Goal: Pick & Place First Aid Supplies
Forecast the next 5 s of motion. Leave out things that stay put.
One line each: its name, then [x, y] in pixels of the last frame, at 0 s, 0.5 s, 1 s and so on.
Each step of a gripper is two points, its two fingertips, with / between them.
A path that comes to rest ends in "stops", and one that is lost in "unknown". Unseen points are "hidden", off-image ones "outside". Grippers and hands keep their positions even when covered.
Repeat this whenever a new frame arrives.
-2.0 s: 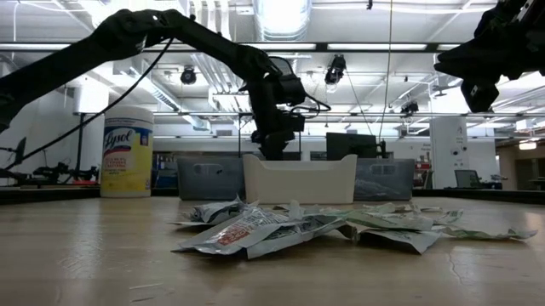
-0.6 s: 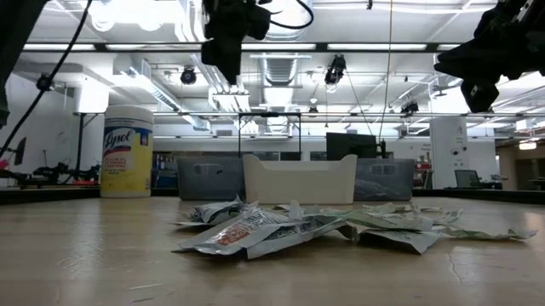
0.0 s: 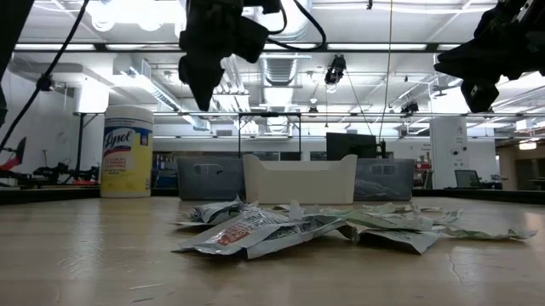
small white printed packet: [218, 209] [218, 209] [218, 209] [218, 209] [218, 209] [218, 209] [218, 209] [218, 210] [218, 213] [218, 206] [241, 152]
robot's left gripper: [205, 111]/[208, 102] [252, 109]/[257, 96] [221, 139]/[220, 127] [200, 165]/[197, 154] [222, 154]/[218, 140] [226, 163]/[218, 152] [224, 176]/[216, 166] [222, 209]/[214, 204] [223, 225]/[218, 222] [223, 222]/[222, 221] [221, 161]/[221, 161]

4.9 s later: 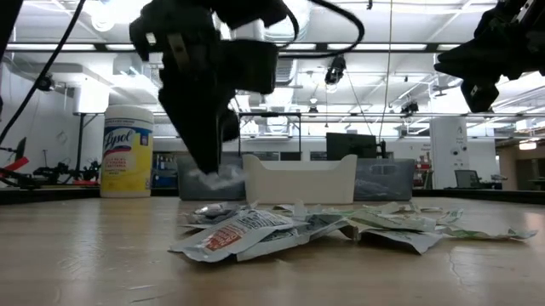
small white printed packet: [219, 177] [328, 54] [311, 78] [294, 99] [282, 114] [284, 140] [284, 158] hidden hidden hidden hidden
robot's left gripper: [214, 179]/[214, 179] [326, 67]/[326, 67] [320, 76]/[320, 76] [288, 97]/[288, 97] [273, 112]/[273, 112] [278, 141]/[278, 141] [272, 168]/[272, 168] [272, 176]/[272, 176] [274, 171]/[273, 173] [244, 97]/[244, 95] [218, 80]/[211, 74]

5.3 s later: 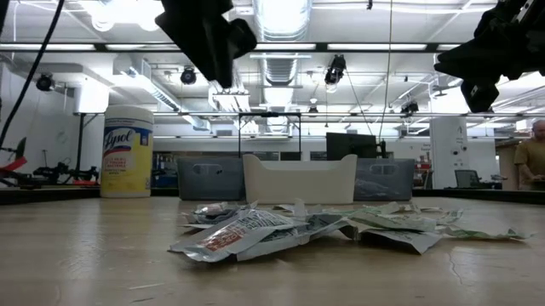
small white printed packet: [221, 210] [221, 210] [221, 210] [222, 210] [223, 210] [233, 199] [281, 146] [313, 107] [284, 125] [275, 139] [277, 146]
robot's left gripper: [229, 87]/[217, 81] [237, 148]/[221, 145] [251, 179]/[232, 180] [256, 182]/[239, 184] [250, 220]/[233, 223] [249, 215]/[249, 215] [256, 176]/[256, 176] [322, 100]/[322, 100] [284, 125]/[284, 125] [272, 132]/[272, 132] [279, 157]/[279, 157]

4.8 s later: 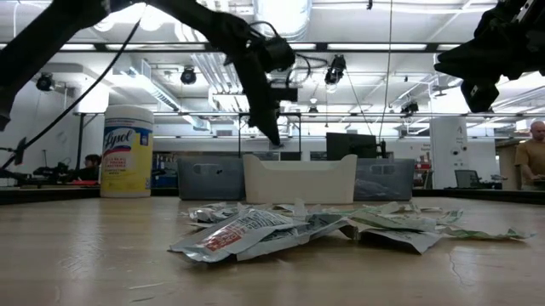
robot's left gripper: [277, 144]/[277, 144] [279, 164]/[279, 164] [278, 171]/[278, 171] [278, 142]/[278, 145] [251, 86]/[251, 82] [233, 103]/[226, 97] [249, 145]/[238, 140] [240, 175]/[224, 171] [252, 207]/[236, 206] [248, 220]/[238, 220] [241, 218]/[241, 218]

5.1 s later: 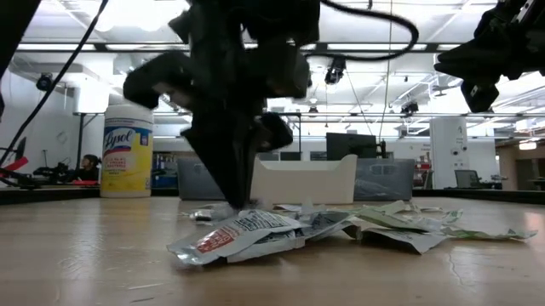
small white printed packet: [241, 208] [313, 127] [329, 104] [277, 128] [266, 141] [269, 151] [281, 151] hidden hidden hidden hidden
robot's left gripper: [240, 207]/[240, 207] [314, 129]/[314, 129] [325, 99]/[325, 99] [275, 124]/[275, 124] [263, 138]/[263, 138] [272, 145]/[272, 145] [288, 157]/[288, 157] [280, 171]/[280, 171] [281, 170]/[281, 171] [279, 141]/[277, 144] [258, 74]/[256, 69]

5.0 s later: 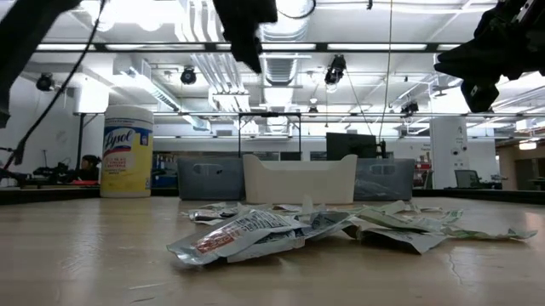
flat white sachet: [225, 223] [225, 223] [225, 223] [225, 223] [225, 223] [225, 223] [224, 223] [223, 223] [198, 219] [138, 227] [109, 235]
silvery foil packet: [213, 217] [213, 217] [213, 217] [213, 217] [213, 217] [213, 217] [213, 217] [213, 217] [205, 216] [190, 216] [184, 217]
robot's left gripper: [258, 74]/[256, 69] [230, 65]/[216, 53] [213, 124]/[192, 117] [205, 154]/[175, 156] [225, 170]/[195, 179] [229, 210]/[198, 221] [227, 223]/[198, 233] [216, 233]/[215, 234] [199, 230]/[199, 230] [101, 152]/[101, 152] [114, 135]/[114, 135]

